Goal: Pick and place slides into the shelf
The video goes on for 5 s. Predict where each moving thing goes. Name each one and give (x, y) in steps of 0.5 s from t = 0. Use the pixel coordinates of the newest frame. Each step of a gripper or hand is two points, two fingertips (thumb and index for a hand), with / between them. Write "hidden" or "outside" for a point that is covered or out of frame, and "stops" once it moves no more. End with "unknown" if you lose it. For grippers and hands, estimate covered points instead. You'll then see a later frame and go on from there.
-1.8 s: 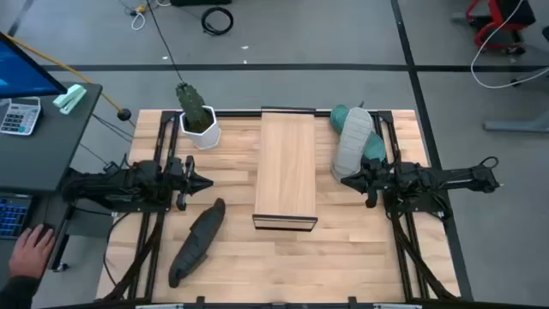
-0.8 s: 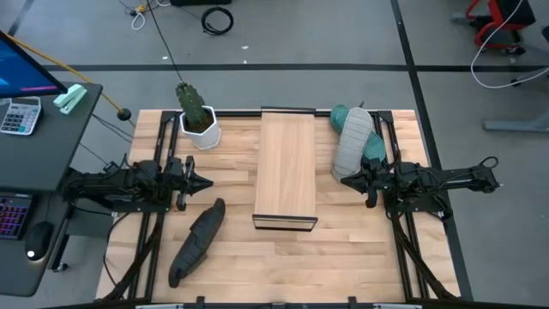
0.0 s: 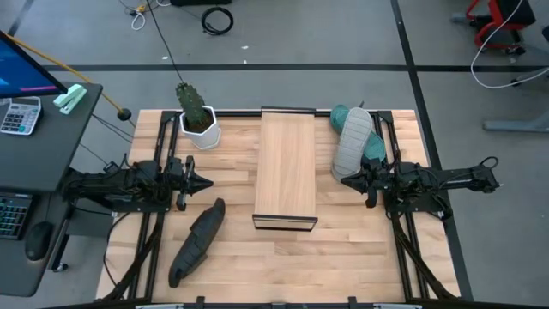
robot's left gripper: (212, 184)/(212, 184) (212, 182)/(212, 183) (211, 180)/(211, 180) (211, 177)/(211, 177) (195, 164)/(194, 164) (156, 148)/(156, 149) (178, 143)/(177, 145) (204, 155)/(203, 157) (223, 197)/(223, 199) (221, 230)/(221, 230) (213, 253)/(213, 254)

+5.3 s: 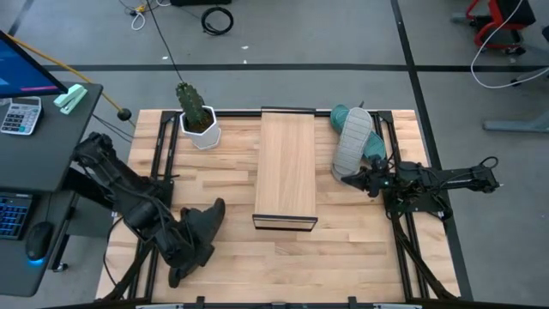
robot's left gripper: (204, 252)/(204, 252) (183, 241)/(183, 241) (182, 240)/(191, 244) (183, 238)/(203, 246) (182, 243)/(204, 253) (183, 238)/(205, 247) (187, 240)/(209, 251) (186, 242)/(208, 252) (182, 241)/(205, 251) (184, 236)/(206, 246) (187, 238)/(208, 248)

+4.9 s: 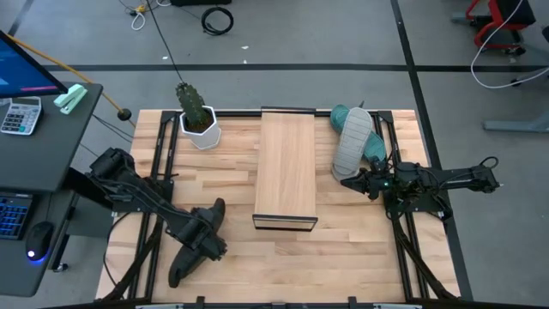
black slide sandal: (197, 242) (198, 242) (202, 240) (211, 207) (235, 163) (233, 140) (238, 139) (247, 138) (255, 131) (272, 115) (272, 117)
robot's left gripper: (185, 237)/(207, 247) (190, 240)/(206, 247) (194, 238)/(208, 244) (204, 205)/(218, 211) (230, 165)/(244, 168) (230, 136)/(242, 136) (242, 142)/(249, 137) (247, 140)/(250, 133) (261, 136)/(265, 129) (275, 116)/(275, 108) (273, 117)/(272, 109)

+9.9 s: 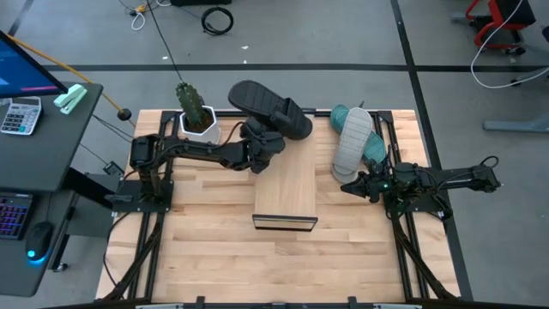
black slide sandal: (271, 110) (275, 109) (279, 110) (282, 112) (284, 114) (286, 117) (287, 118) stops
human hand: outside outside outside outside outside outside outside (16, 234)/(36, 215) (13, 236)/(31, 218) (15, 239)/(33, 225) (16, 240)/(33, 227)
robot's left gripper: (271, 113)/(278, 107) (273, 110)/(280, 104) (287, 106)/(296, 102) (283, 112)/(291, 106) (285, 118)/(291, 112) (285, 120)/(293, 112) (286, 123)/(296, 113) stops

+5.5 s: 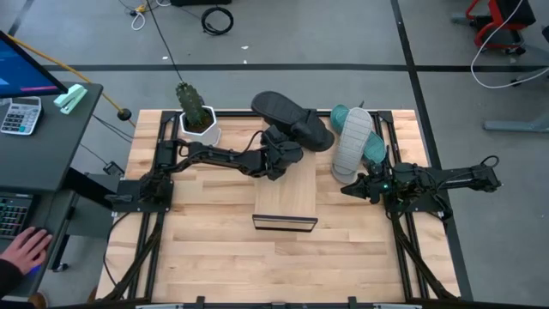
black slide sandal: (293, 122) (293, 122) (289, 123) (286, 124) (287, 129) (290, 134) (294, 138) stops
wooden shelf with black frame: (286, 169) (286, 169) (286, 170) (285, 171) (287, 170) (291, 172) (295, 176) stops
robot's left gripper: (291, 126)/(302, 116) (290, 127)/(304, 119) (280, 132)/(293, 121) (280, 135)/(291, 125) (275, 137)/(288, 129) (276, 149)/(290, 142) (278, 155)/(293, 149) (273, 155)/(292, 150) (270, 160)/(290, 157) (271, 163)/(290, 166) (276, 173)/(293, 181)

